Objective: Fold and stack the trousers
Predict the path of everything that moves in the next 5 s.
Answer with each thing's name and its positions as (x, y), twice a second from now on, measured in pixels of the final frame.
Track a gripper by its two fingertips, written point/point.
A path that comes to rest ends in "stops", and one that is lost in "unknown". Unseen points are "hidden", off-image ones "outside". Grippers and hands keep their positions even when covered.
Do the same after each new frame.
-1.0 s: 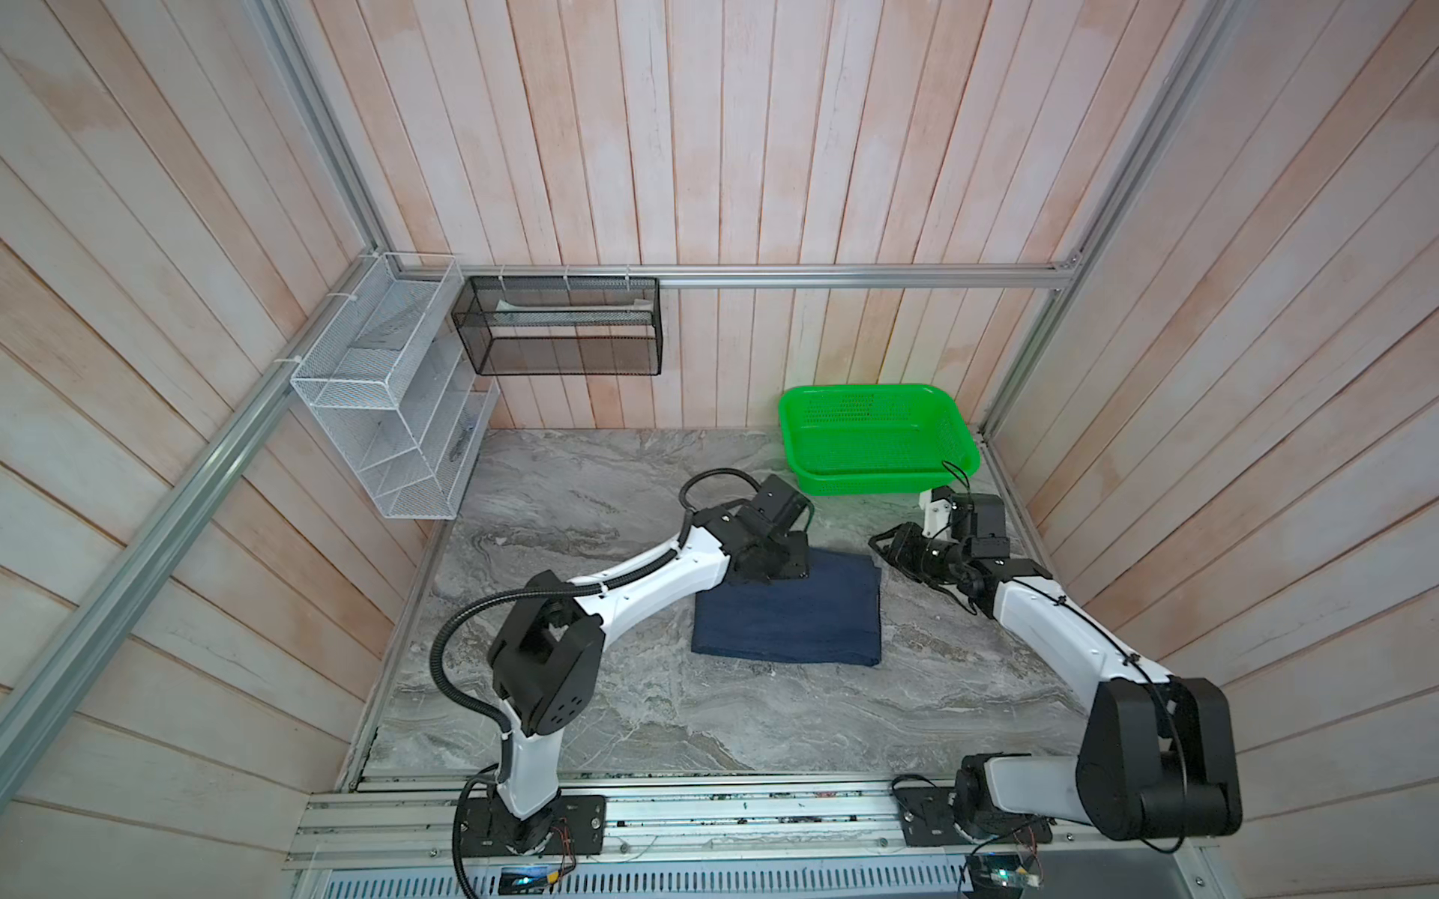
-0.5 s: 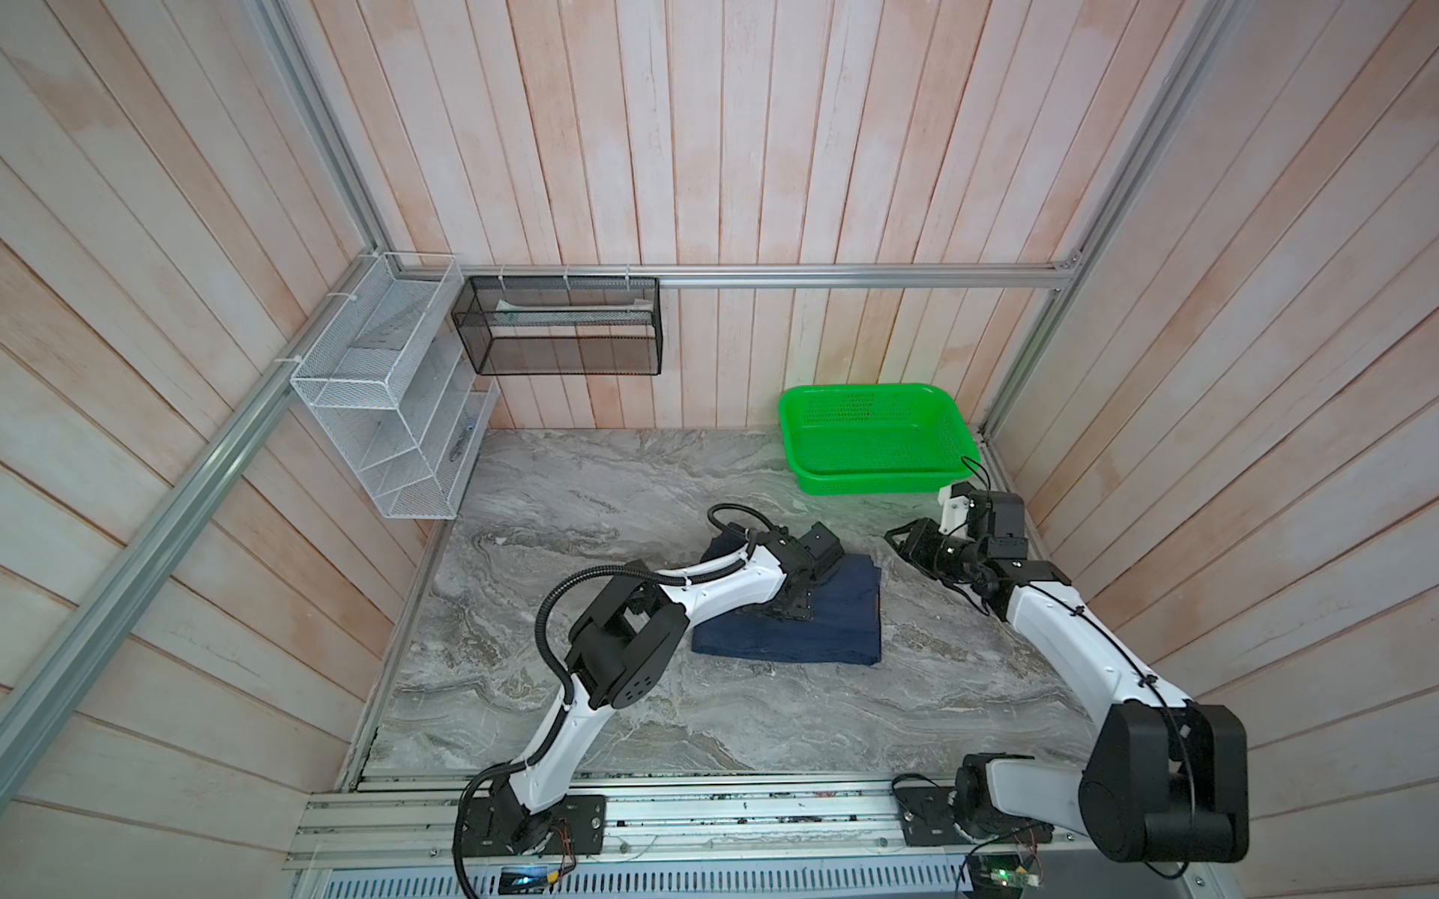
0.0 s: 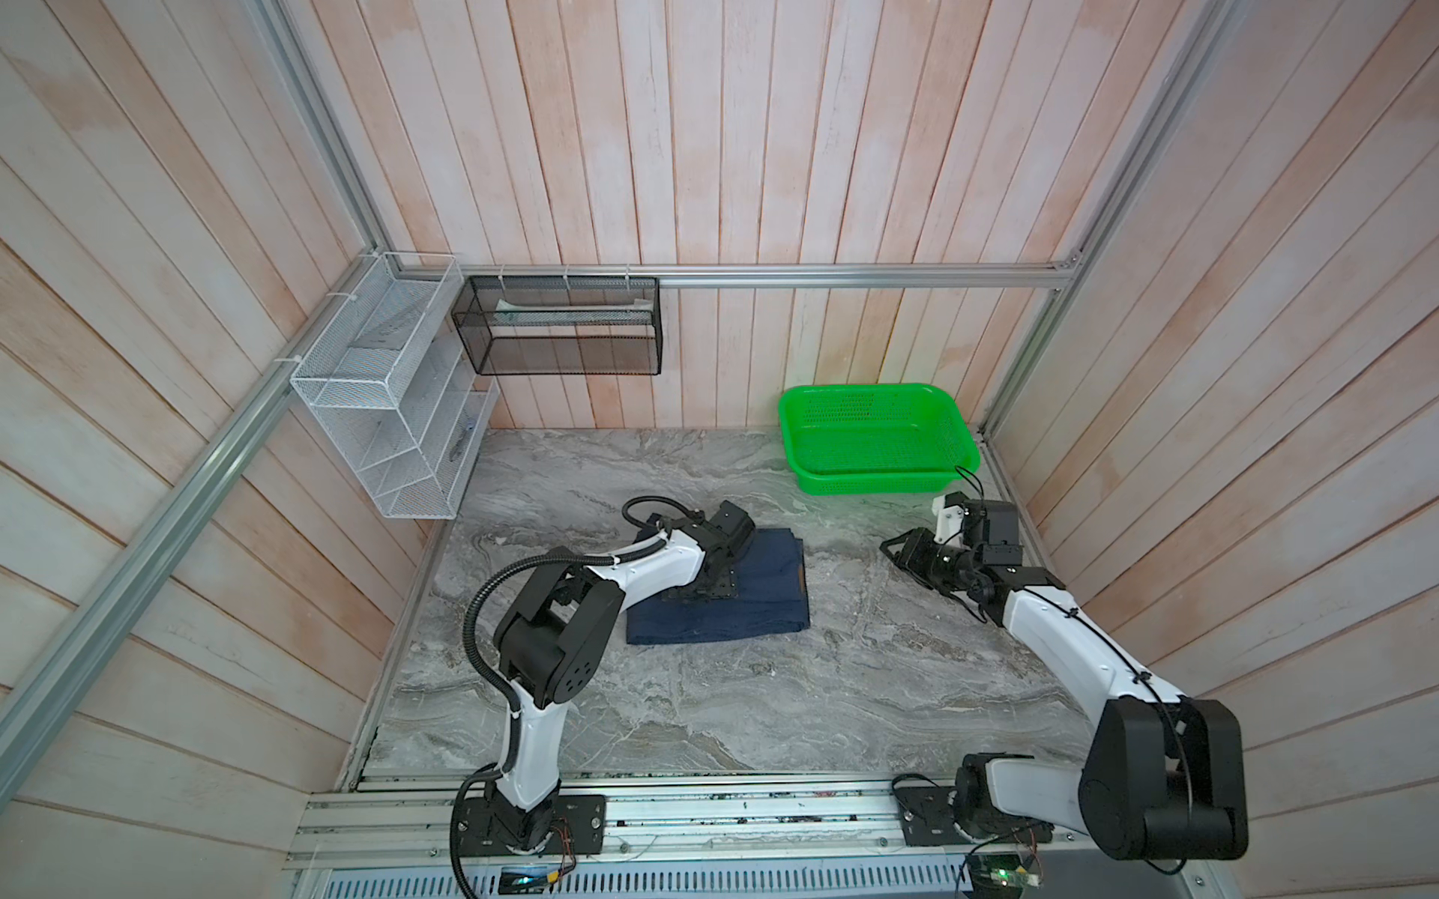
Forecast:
folded dark blue trousers: (719, 587) (630, 528) (585, 499) (576, 497) (576, 497) (573, 488) (569, 470) stops
robot's left gripper: (674, 590)/(716, 588) (587, 534)/(627, 532) (546, 505)/(585, 503) (551, 508)/(593, 507) (540, 573)/(582, 565) (536, 541)/(575, 531) (533, 524)/(573, 518) (520, 532)/(572, 521) (499, 577)/(549, 557) (495, 580)/(545, 559) (513, 552)/(567, 540)
robot's right gripper: (882, 545)/(894, 554) (849, 560)/(861, 568) (830, 565)/(842, 573) (820, 558)/(832, 565) (817, 561)/(829, 568) (815, 561)/(827, 569) (816, 561)/(829, 569) (882, 534)/(901, 537) (955, 547)/(984, 556) (941, 551)/(984, 562) (932, 540)/(987, 553)

